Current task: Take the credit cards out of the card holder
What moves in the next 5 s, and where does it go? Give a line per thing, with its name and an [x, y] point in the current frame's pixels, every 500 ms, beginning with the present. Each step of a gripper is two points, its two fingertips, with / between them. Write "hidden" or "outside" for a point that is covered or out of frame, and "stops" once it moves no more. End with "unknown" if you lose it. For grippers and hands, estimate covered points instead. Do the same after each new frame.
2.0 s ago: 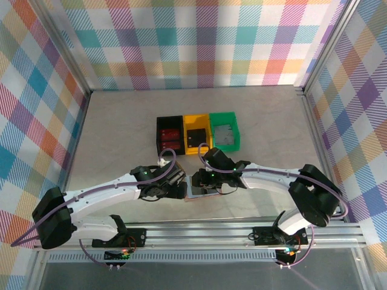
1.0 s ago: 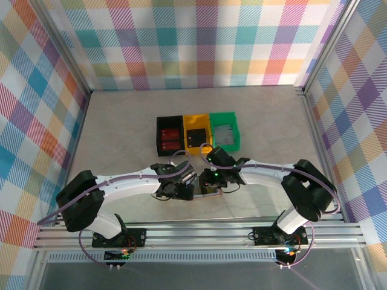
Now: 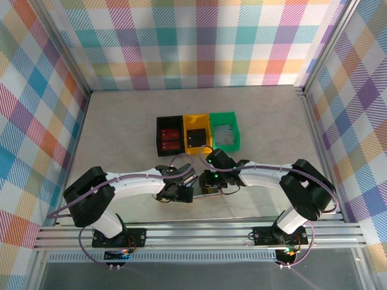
black credit card: [196, 185] [196, 185] [196, 185] [198, 185] [204, 186] stops
robot's right gripper: [201, 184]/[206, 184] [199, 184]/[202, 184] [200, 184]/[200, 184] [204, 182]/[204, 182] [210, 183]/[210, 183] [210, 183]/[210, 183] [207, 185]/[207, 185] [205, 186]/[205, 186] [204, 186]/[204, 186] [205, 185]/[205, 185] [208, 185]/[208, 185]

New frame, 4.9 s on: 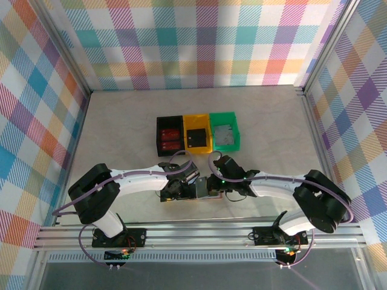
black credit card: [201, 187] [202, 187] [201, 187] [200, 187] [199, 187] [202, 186] [207, 184] [212, 182] [212, 181] [206, 184] [201, 190]
robot's left gripper: [169, 199]/[189, 197] [169, 199]/[189, 197] [169, 199]/[189, 197] [169, 199]/[189, 197] [169, 199]/[189, 197] [169, 199]/[189, 197] [169, 199]/[189, 198] [169, 198]/[189, 196] [173, 190]/[192, 187] [181, 183]/[197, 183] [187, 184]/[198, 185]
robot's right gripper: [208, 185]/[208, 185] [211, 185]/[211, 185] [210, 184]/[212, 184] [205, 184]/[208, 184] [204, 186]/[206, 186] [205, 185]/[205, 185] [210, 182]/[210, 182] [218, 177]/[218, 177] [218, 177]/[218, 177] [211, 180]/[211, 180] [206, 184]/[206, 184]

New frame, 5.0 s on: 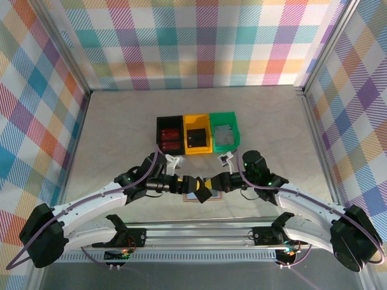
black credit card: [201, 190] [199, 194] [197, 195] [196, 194] [193, 174] [190, 141] [194, 139] [197, 137] stops
robot's left gripper: [186, 184]/[198, 185] [191, 186]/[199, 187] [194, 187]/[197, 188] [195, 188]/[195, 188] [188, 168]/[189, 168] [189, 137]/[189, 137] [192, 131]/[192, 131] [194, 125]/[194, 125] [197, 127]/[197, 127] stops
robot's right gripper: [206, 184]/[206, 184] [203, 187]/[203, 187] [202, 189]/[202, 189] [202, 189]/[202, 189] [212, 174]/[219, 171] [226, 166]/[241, 166] [227, 167]/[243, 167] [226, 168]/[242, 168] stops

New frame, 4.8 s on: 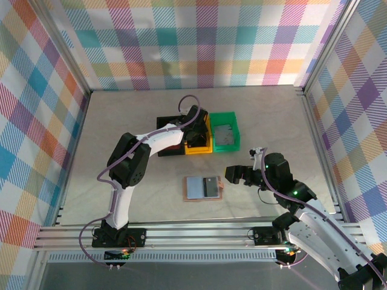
robot's left gripper: [199, 128]/[199, 128] [197, 129]/[200, 127] [193, 128]/[199, 126] [186, 120]/[196, 117] [181, 155]/[193, 153] [195, 171]/[206, 169] [204, 181]/[215, 178] [202, 185]/[212, 183] [198, 187]/[207, 185] [208, 182]/[215, 180] [204, 187]/[210, 186]
robot's right gripper: [225, 170]/[240, 170] [225, 170]/[240, 169] [225, 170]/[240, 170] [225, 171]/[241, 171] [221, 175]/[235, 178] [221, 179]/[235, 184] [220, 179]/[233, 185] [220, 180]/[231, 185] [220, 179]/[229, 184] stops

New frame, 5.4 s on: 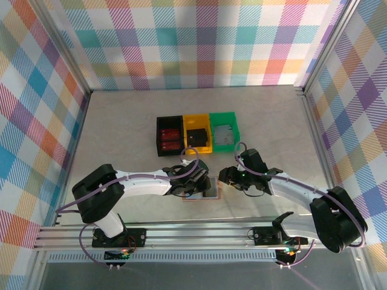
robot's right gripper: [219, 178]/[226, 182] [217, 180]/[223, 182] [215, 181]/[220, 184] [213, 182]/[217, 184] stops

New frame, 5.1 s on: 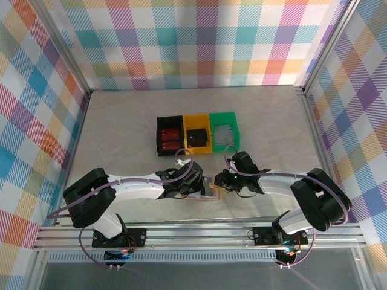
black credit card: [206, 186] [201, 185] [196, 183] [193, 180] [193, 175] [194, 172] [195, 171] [194, 170] [194, 169] stops
robot's left gripper: [200, 183]/[200, 183] [196, 181]/[196, 181] [194, 179]/[194, 179] [189, 175]/[189, 175] [187, 172]/[188, 172] [189, 169]/[190, 169] stops
robot's right gripper: [214, 183]/[216, 184] [214, 184]/[216, 184] [215, 184]/[215, 184] [213, 176]/[216, 177] [206, 179]/[211, 182] [200, 180]/[206, 186] [198, 176]/[201, 181] [197, 177]/[200, 182] [195, 174]/[198, 178] [197, 172]/[198, 176] [197, 172]/[199, 174]

